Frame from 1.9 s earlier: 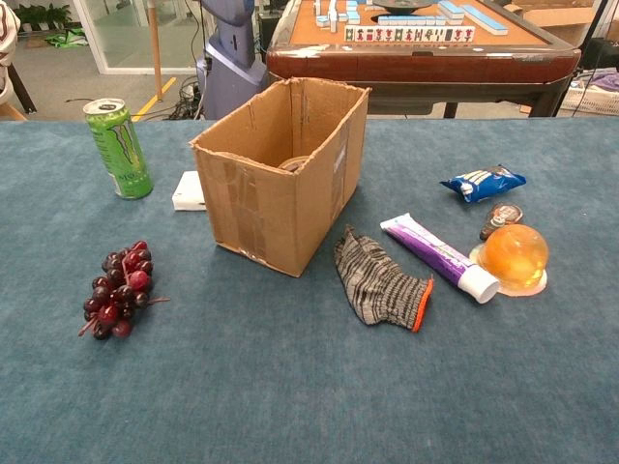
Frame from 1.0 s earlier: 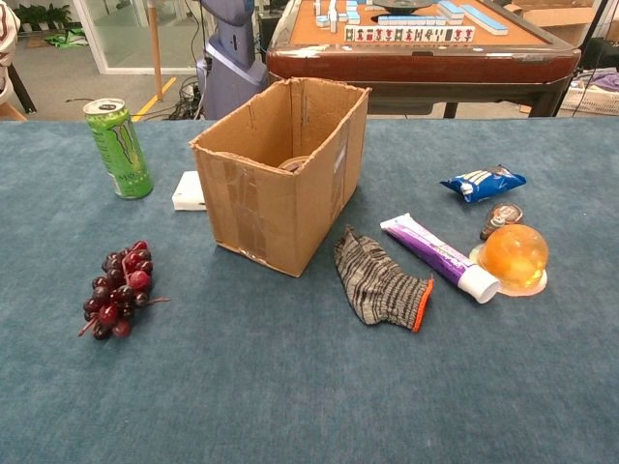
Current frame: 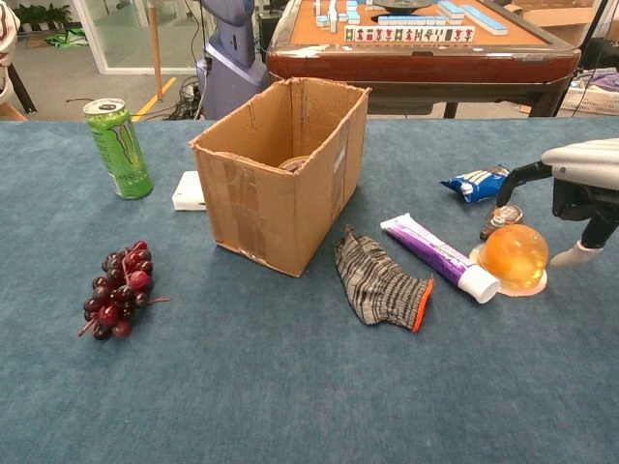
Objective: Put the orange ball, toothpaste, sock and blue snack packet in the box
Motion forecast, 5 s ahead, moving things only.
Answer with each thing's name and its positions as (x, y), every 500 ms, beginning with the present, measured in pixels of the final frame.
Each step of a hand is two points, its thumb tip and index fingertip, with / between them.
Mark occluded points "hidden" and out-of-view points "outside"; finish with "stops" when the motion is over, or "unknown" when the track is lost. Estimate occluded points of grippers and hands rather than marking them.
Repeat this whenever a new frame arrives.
orange ball-shaped jelly cup: (512, 260) (512, 260) (512, 260) (512, 258) (518, 228) (514, 134) (422, 21) (292, 55) (264, 140) hidden hidden
five-fingered robot hand: (554, 262)/(500, 204) (545, 276)/(494, 221) (538, 279)/(494, 230) (537, 274)/(497, 227) (544, 244)/(504, 194) (542, 156)/(500, 97) (447, 43)/(411, 0) (310, 78)/(290, 10) (300, 105)/(271, 39) (354, 111)/(314, 43) (442, 138)/(393, 73)

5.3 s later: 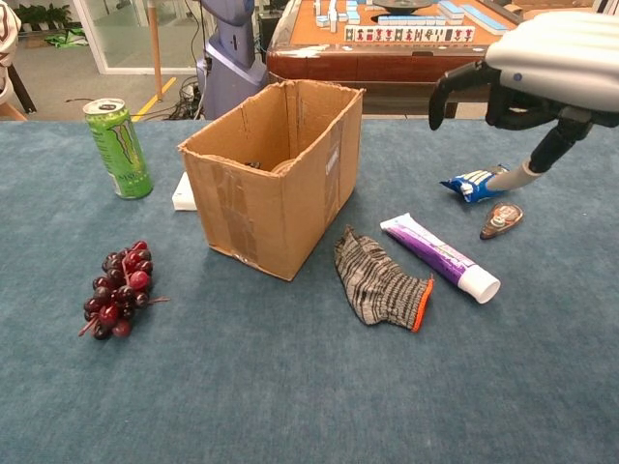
purple toothpaste tube: (441, 257) (441, 257) (441, 257) (438, 258) (433, 259) (433, 260) (433, 260) (430, 257) (437, 230) (436, 162) (409, 77)
five-fingered robot hand: (488, 185)/(434, 128) (514, 238)/(458, 191) (515, 262)/(439, 200) (485, 284)/(411, 220) (464, 294)/(392, 233) (474, 296)/(415, 248) (462, 301)/(409, 257) (446, 289)/(416, 265) (458, 251)/(429, 225) (461, 174)/(434, 143) (438, 82)/(412, 54)

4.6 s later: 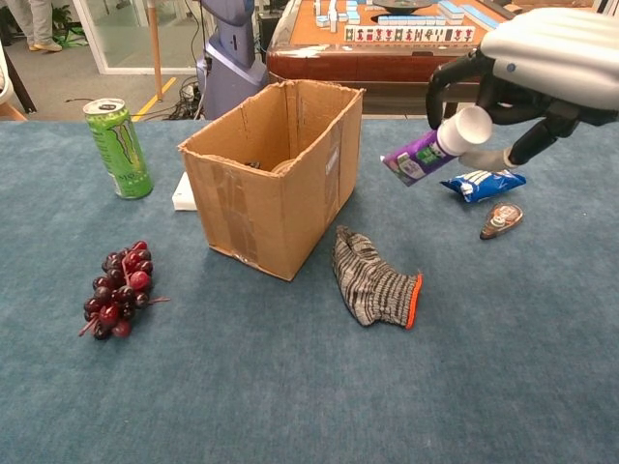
purple toothpaste tube: (435, 148) (402, 59) (339, 38) (270, 108) (250, 156) (255, 166) stops
five-fingered robot hand: (461, 159)/(435, 127) (432, 63)/(406, 36) (361, 46)/(339, 13) (320, 73)/(288, 9) (365, 130)/(315, 58) (428, 210)/(362, 154) (433, 276)/(357, 235) (429, 281)/(352, 245) (413, 290)/(335, 257) (410, 296)/(333, 264) (412, 301)/(341, 270)

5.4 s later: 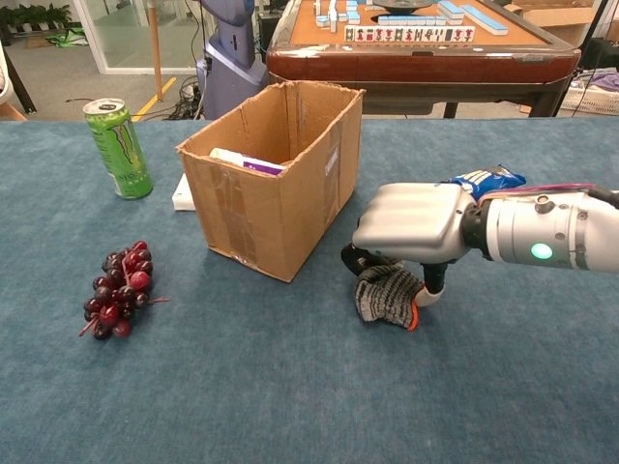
gray sock with orange cuff: (386, 287) (393, 283) (389, 199) (371, 81) (297, 83) (280, 157) stops
five-fingered robot hand: (415, 301)/(361, 273) (405, 288)/(383, 268) (400, 207)/(379, 179) (381, 92)/(362, 54) (307, 83)/(283, 29) (285, 104)/(231, 3) (378, 83)/(361, 14) (486, 108)/(474, 62) (509, 171)/(483, 126) (495, 196)/(472, 157) (479, 200)/(460, 167)

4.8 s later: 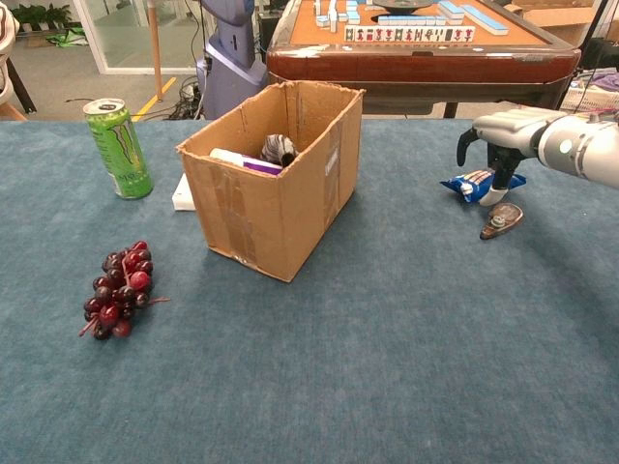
blue snack packet: (484, 184) (483, 182) (485, 179) (485, 132) (462, 44) (357, 43) (281, 115) (263, 160) stops
five-fingered robot hand: (482, 202)/(460, 164) (475, 196)/(460, 172) (478, 189)/(463, 166) (482, 142)/(466, 114) (462, 54)/(446, 17) (362, 55)/(336, 20) (319, 100)/(273, 36) (418, 68)/(379, 8) (543, 35)/(527, 0) outside outside

